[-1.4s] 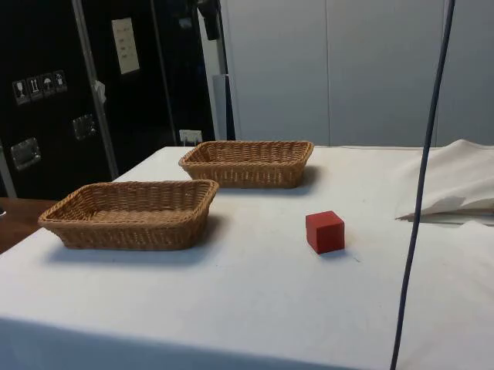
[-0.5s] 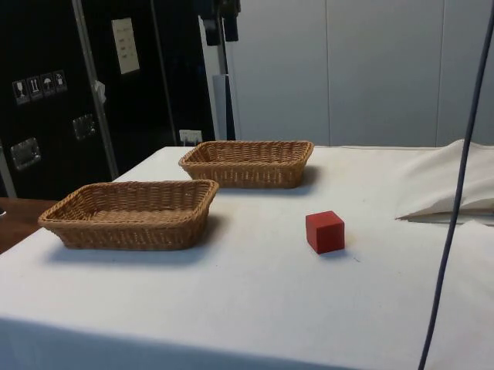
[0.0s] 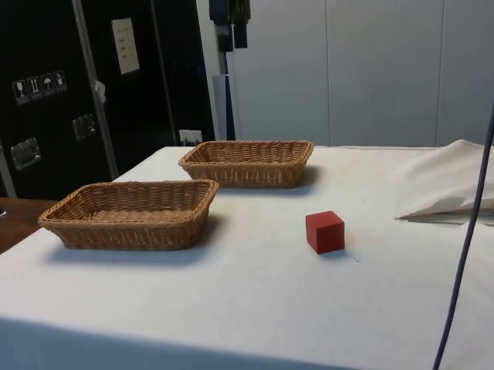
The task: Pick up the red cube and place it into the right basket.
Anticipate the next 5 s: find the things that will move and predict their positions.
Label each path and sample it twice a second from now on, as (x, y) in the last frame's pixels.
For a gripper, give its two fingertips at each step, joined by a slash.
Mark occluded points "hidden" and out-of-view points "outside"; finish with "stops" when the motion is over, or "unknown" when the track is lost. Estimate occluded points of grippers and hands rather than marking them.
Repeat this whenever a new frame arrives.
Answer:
robot gripper: (225, 50)/(241, 47) (243, 66)/(253, 60) (261, 81)/(266, 73) (279, 101)/(279, 90) (301, 135)/(298, 121) (315, 165)/(307, 149) (326, 194)/(314, 175) (333, 221)/(318, 199) (334, 236)/(319, 212) (334, 245)/(320, 222) (332, 246)/(322, 227)

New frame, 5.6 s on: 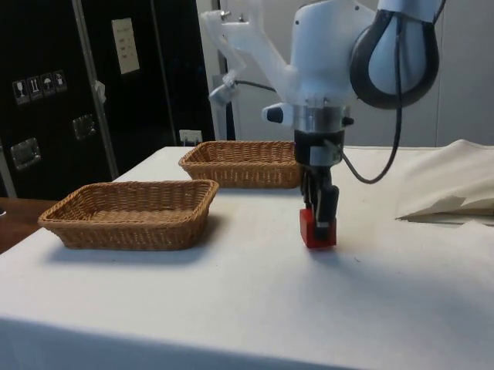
red cube: (318, 227) (296, 199) (285, 185) (274, 171) (268, 166) (266, 161) (266, 156) (267, 151) (267, 145) (269, 140) (268, 134)
robot gripper: (322, 239)/(313, 220) (298, 209)/(293, 193) (286, 194)/(283, 179) (273, 179)/(273, 166) (266, 174)/(267, 161) (264, 169)/(267, 157) (262, 164)/(268, 153) (262, 159)/(270, 148) (262, 153)/(270, 142) (264, 146)/(273, 137) (262, 141)/(272, 131)

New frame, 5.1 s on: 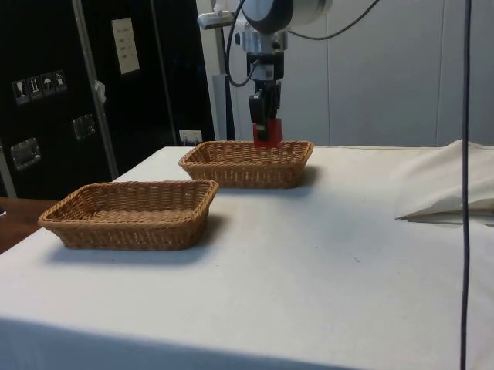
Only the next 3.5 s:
red cube: (267, 133) (253, 142) (252, 144) (252, 150) (253, 156) stops
robot gripper: (262, 140)/(272, 130) (247, 149)/(258, 140) (246, 151)/(257, 142) (245, 154)/(257, 144) (243, 156)/(257, 143) (241, 148)/(257, 133) (234, 133)/(250, 119) (222, 124)/(239, 110)

